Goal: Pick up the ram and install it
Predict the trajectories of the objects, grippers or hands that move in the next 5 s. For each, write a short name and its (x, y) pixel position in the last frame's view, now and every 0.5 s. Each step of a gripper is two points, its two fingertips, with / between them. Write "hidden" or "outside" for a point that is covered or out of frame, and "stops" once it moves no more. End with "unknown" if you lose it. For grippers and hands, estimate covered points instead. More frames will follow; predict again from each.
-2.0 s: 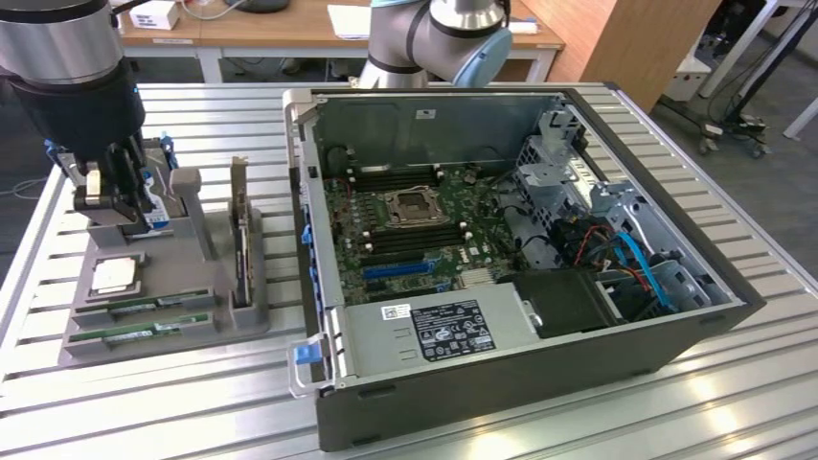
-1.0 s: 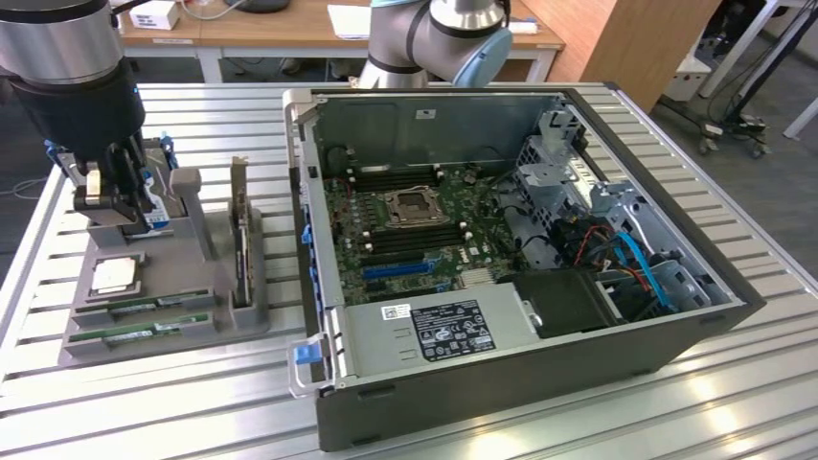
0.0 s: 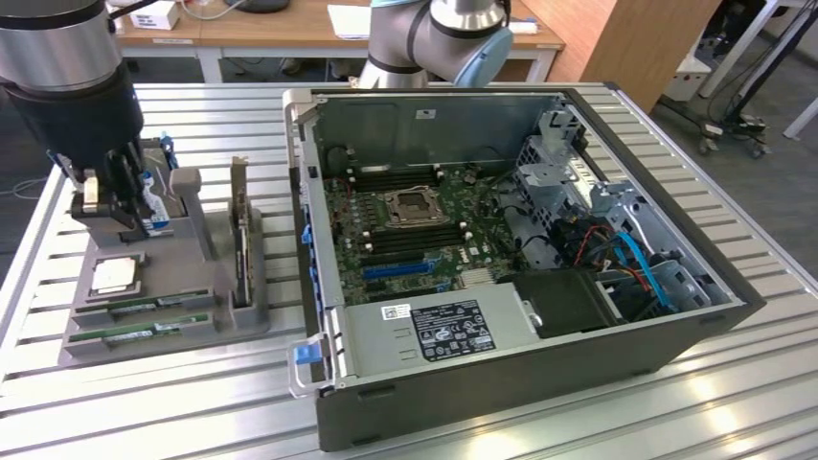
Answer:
gripper: (139, 218)/(135, 237) (138, 223)/(134, 243) (137, 230)/(132, 250) (135, 235)/(131, 256) (135, 239)/(130, 260) (135, 239)/(130, 260) (134, 244)/(129, 265) (133, 248)/(128, 270) stops

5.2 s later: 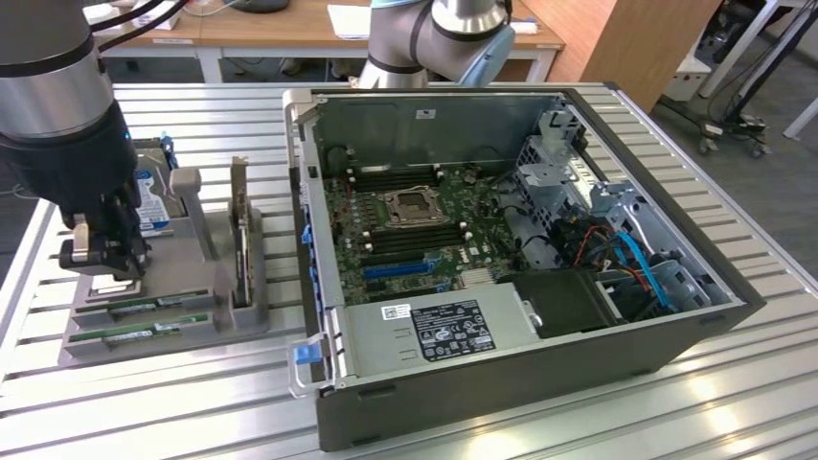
gripper: (135, 254)/(130, 275) (136, 256)/(132, 278) (138, 259)/(133, 281) (139, 261)/(135, 283) (140, 264)/(136, 286) (141, 265)/(137, 287) (141, 267)/(137, 289) (140, 269)/(136, 291) (142, 273)/(138, 294) (144, 278)/(140, 300) (146, 282)/(143, 304)

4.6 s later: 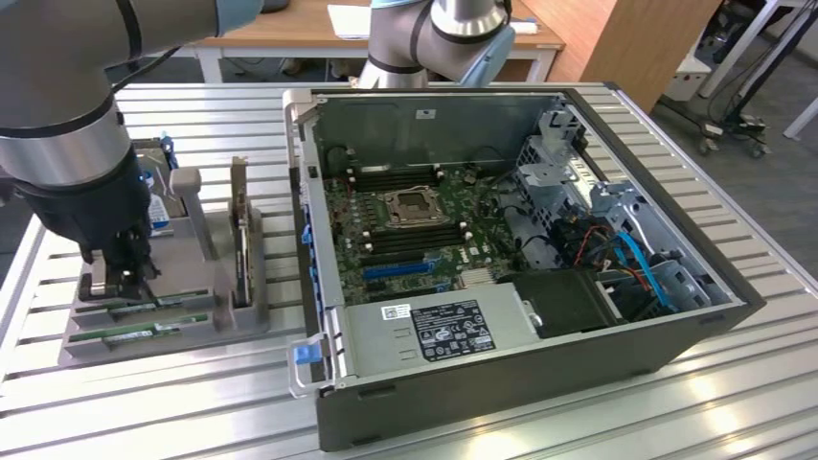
gripper: (145, 279)/(141, 301) (146, 282)/(143, 304) (146, 285)/(142, 306) (146, 287)/(142, 308) (148, 290)/(144, 312) (149, 294)/(146, 316) (151, 299)/(148, 321) (153, 302)/(149, 323) (154, 305)/(151, 326) stops

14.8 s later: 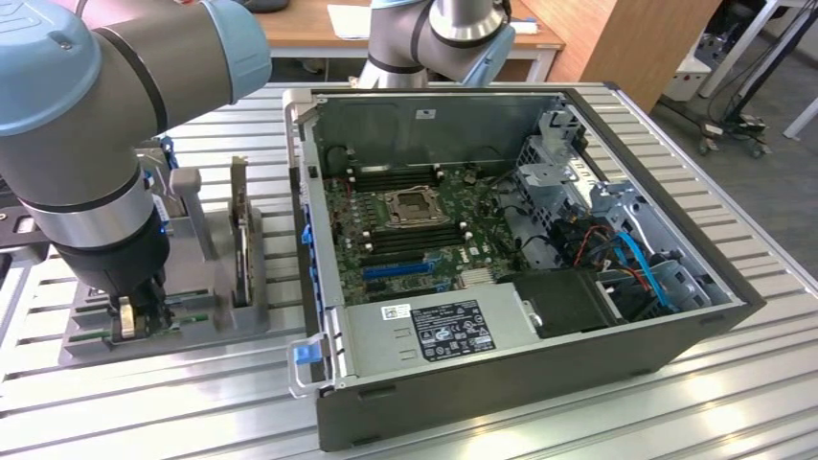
green RAM stick: (139, 331) (139, 330) (139, 329) (138, 329) (136, 326) (133, 321) (130, 316) (126, 310) (120, 302) (115, 295) (109, 287)
gripper: (158, 323)/(158, 324) (158, 323)/(158, 324) (158, 323)/(158, 324) (157, 321)/(157, 322) (155, 317)/(155, 318) (152, 312)/(152, 313) (150, 307)/(149, 308) (146, 300)/(145, 301) (141, 292)/(141, 293) (136, 284)/(136, 286) (132, 276)/(131, 277)

